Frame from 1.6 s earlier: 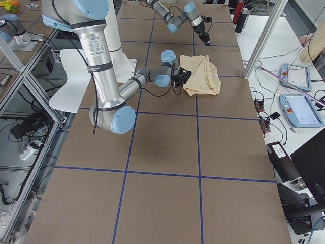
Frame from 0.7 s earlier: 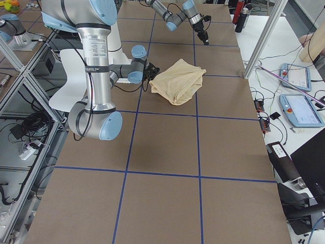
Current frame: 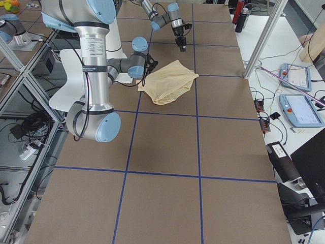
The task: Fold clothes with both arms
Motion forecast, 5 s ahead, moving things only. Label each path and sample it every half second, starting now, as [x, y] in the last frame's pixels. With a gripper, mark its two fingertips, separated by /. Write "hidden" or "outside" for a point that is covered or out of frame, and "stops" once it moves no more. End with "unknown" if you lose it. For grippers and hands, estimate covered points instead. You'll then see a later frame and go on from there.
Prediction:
pale yellow shirt: [168, 82] [168, 82] [168, 82] [168, 83] [169, 83] [175, 79] [185, 74] [189, 71] stops
robot's left gripper: [183, 52]/[185, 52] [174, 59]/[176, 60] [173, 62]/[175, 62] [175, 63]/[177, 63] [178, 64]/[178, 64] [189, 57]/[189, 57] [206, 56]/[206, 57] [213, 55]/[213, 56] [208, 50]/[209, 51] [205, 45]/[206, 46] [202, 40]/[203, 42]
robot's right gripper: [145, 67]/[140, 73] [165, 70]/[156, 79] [170, 72]/[161, 82] [170, 73]/[162, 82] [170, 73]/[162, 82] [170, 73]/[162, 82] [172, 74]/[163, 83] [175, 71]/[167, 80] [170, 70]/[163, 79] [166, 71]/[161, 79] [163, 73]/[163, 80]

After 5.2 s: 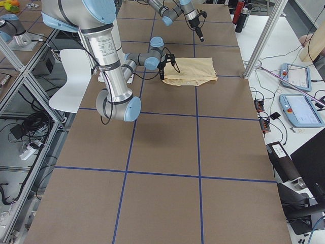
robot's right gripper: [163, 73]/[163, 80] [163, 76]/[163, 78] [163, 77]/[163, 78] [158, 78]/[158, 78] [158, 76]/[158, 80] [163, 73]/[159, 80] [165, 75]/[160, 80] [167, 76]/[161, 81] [164, 79]/[163, 80] stops

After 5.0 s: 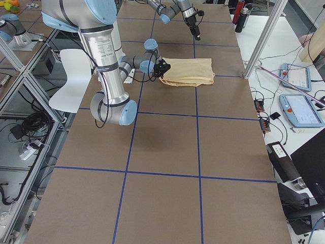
robot's left gripper: [198, 40]/[200, 41] [194, 40]/[196, 40] [194, 40]/[196, 40] [193, 41]/[196, 41] [193, 41]/[196, 41] [193, 41]/[196, 41] [193, 41]/[196, 41] [193, 41]/[196, 41] [193, 41]/[195, 41] [190, 43]/[193, 43] [179, 48]/[182, 48]
robot's right gripper: [163, 78]/[163, 78] [162, 78]/[162, 78] [169, 75]/[164, 79] [170, 74]/[164, 79] [168, 75]/[160, 81] [167, 77]/[159, 82] [165, 79]/[162, 82] [165, 80]/[164, 80] [165, 77]/[165, 77] [164, 76]/[164, 76] [161, 77]/[160, 77]

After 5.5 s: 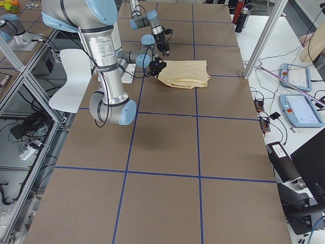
robot's left gripper: [165, 56]/[169, 56] [160, 59]/[163, 59] [158, 60]/[161, 61] [158, 61]/[159, 62] [157, 60]/[157, 60] [153, 52]/[154, 52] [161, 47]/[161, 47] [178, 48]/[178, 48] [190, 51]/[190, 51] [201, 54]/[201, 54] [204, 48]/[209, 48]
robot's right gripper: [158, 77]/[158, 78] [157, 77]/[157, 78] [157, 77]/[157, 78] [157, 77]/[157, 78] [157, 77]/[157, 77] [153, 74]/[153, 75] [162, 71]/[162, 71] [179, 71]/[179, 71] [190, 74]/[190, 75] [199, 77]/[198, 78] [214, 73]/[207, 79]

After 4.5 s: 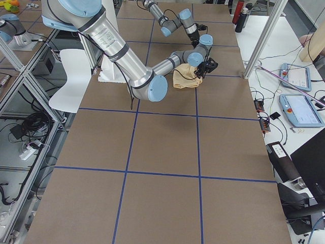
robot's left gripper: [201, 54]/[202, 54] [204, 48]/[209, 48] [202, 40]/[205, 42] [200, 25]/[198, 28] [197, 4]/[193, 9] outside outside stops
robot's right gripper: [200, 77]/[199, 78] [214, 72]/[207, 79] [215, 78]/[208, 87] [216, 98]/[213, 110] [212, 127]/[213, 141] [201, 144]/[203, 161] [196, 148]/[200, 165] [193, 148]/[196, 165] [193, 147]/[196, 165] [190, 146]/[192, 164] [188, 144]/[192, 160]

